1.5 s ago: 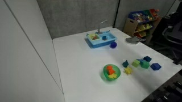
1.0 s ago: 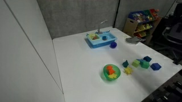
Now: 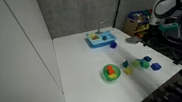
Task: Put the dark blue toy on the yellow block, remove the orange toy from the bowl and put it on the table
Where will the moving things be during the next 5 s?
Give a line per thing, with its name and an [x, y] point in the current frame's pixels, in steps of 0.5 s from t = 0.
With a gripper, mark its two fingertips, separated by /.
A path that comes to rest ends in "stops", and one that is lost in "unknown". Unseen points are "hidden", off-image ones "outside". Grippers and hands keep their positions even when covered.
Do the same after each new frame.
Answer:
dark blue toy: [125, 64] [125, 64] [125, 64] [125, 64] [125, 64] [125, 64] [125, 64] [125, 64] [126, 63] [126, 61] [127, 58]
gripper: [153, 45]/[145, 46] [142, 49]/[134, 51] [138, 49]/[131, 51] [138, 50]/[131, 51] [136, 54]/[129, 57] [134, 58]/[129, 61] [132, 59]/[126, 63] [130, 59]/[124, 62] [129, 62]/[123, 64] [127, 63]/[125, 64] [129, 58]/[127, 58]

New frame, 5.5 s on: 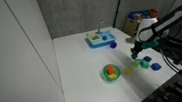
dark blue toy: [134, 56] [139, 57] [140, 58] [139, 60] stops
gripper: [136, 55]/[134, 56] [142, 56]/[139, 57] [142, 58]/[140, 58] [141, 60]/[139, 61] [140, 60]/[138, 61] [142, 59]/[136, 61] [143, 56]/[136, 58] [142, 52]/[134, 55] [140, 50]/[132, 53] [143, 42]/[134, 45] [146, 37]/[136, 39]

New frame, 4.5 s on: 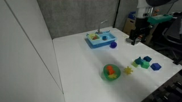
gripper: [143, 42]/[134, 45] [146, 37]/[136, 39] [146, 37]/[136, 39] [143, 37]/[134, 40] [132, 44]/[123, 47] [127, 51]/[119, 54] [127, 52]/[119, 55] [125, 57]/[118, 62] [120, 61]/[116, 68] [117, 64]/[113, 71] [114, 65]/[111, 72]

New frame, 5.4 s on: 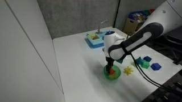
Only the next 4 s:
orange toy: [111, 70] [111, 70] [111, 70] [110, 71] [106, 69] [104, 65] [110, 55] [119, 49] [118, 55]
green bowl: [112, 72] [112, 72] [112, 72] [112, 72] [109, 69] [107, 69] stops
yellow animal toy: [113, 76] [113, 76] [113, 76] [113, 76] [109, 73] [108, 72] stops
gripper: [112, 66]/[109, 72] [112, 66]/[109, 72] [113, 66]/[110, 73] [112, 68]/[110, 73] [109, 68]/[108, 69] [107, 65]/[107, 65] [112, 56]/[112, 57] [122, 48]/[122, 49] [129, 46]/[125, 49]

